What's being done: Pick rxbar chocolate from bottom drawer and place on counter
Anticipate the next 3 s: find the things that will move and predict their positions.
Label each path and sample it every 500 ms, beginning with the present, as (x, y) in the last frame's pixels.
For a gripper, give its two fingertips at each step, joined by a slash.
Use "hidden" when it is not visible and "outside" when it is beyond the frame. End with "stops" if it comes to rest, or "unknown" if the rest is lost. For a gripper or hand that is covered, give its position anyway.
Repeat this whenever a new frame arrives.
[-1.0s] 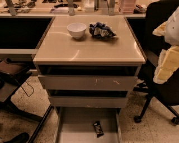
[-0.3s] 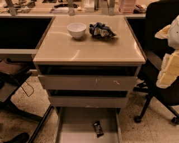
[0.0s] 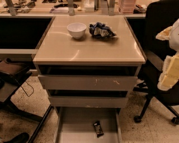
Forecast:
robot gripper: (156, 38)/(161, 88) (159, 41)/(164, 94) (162, 46)/(169, 103) (163, 47)/(169, 104) (164, 49)/(172, 108) (166, 52)/(174, 112) (168, 54)/(177, 116)

